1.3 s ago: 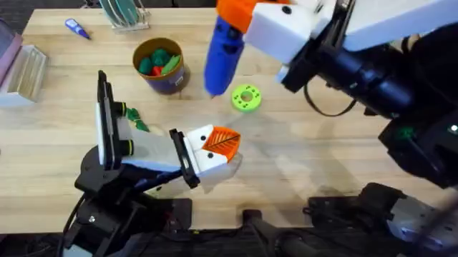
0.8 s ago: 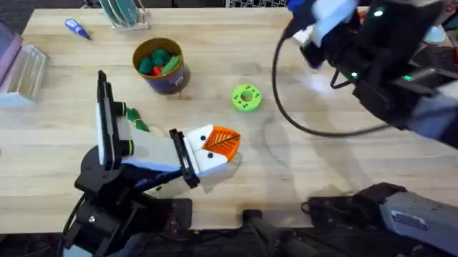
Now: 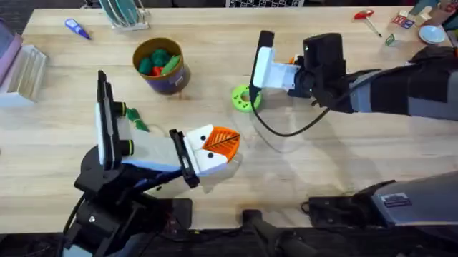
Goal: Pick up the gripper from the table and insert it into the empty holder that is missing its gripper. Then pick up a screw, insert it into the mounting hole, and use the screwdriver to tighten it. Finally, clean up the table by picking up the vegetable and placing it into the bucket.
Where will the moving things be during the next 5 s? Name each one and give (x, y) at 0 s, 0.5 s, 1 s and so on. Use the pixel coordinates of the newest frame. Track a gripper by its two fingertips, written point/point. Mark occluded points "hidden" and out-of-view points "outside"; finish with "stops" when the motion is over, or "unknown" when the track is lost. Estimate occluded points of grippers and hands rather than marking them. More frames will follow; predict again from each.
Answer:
left gripper: (240, 134)/(240, 136) (240, 134)/(240, 136) (240, 134)/(240, 136) (234, 124)/(247, 147) (212, 106)/(240, 136) (188, 100)/(206, 123) (168, 100)/(162, 123) (148, 101)/(119, 123) (147, 108)/(116, 128) (148, 115)/(124, 129) (145, 120)/(136, 125)
right gripper: (291, 61)/(287, 77) (297, 54)/(281, 79) (303, 47)/(276, 81) (326, 43)/(284, 75) (343, 47)/(293, 74) (344, 51)/(295, 76) stops

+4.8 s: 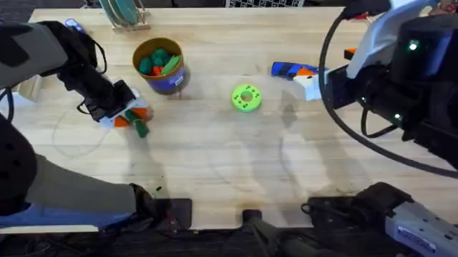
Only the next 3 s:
green toy vegetable bundle: (137, 122) (133, 114) (129, 66) (162, 53) (162, 62) (160, 63) hidden
left gripper: (146, 119)/(130, 125) (142, 109)/(139, 112) (138, 57)/(137, 61) (173, 48)/(166, 52) (180, 46)/(151, 55) (181, 27)/(149, 35) (203, 57)/(170, 66)
right gripper: (344, 52)/(296, 74) (344, 52)/(296, 74) (344, 49)/(296, 72) (345, 48)/(296, 71) (345, 48)/(296, 71) (354, 49)/(303, 70) (385, 50)/(328, 68)

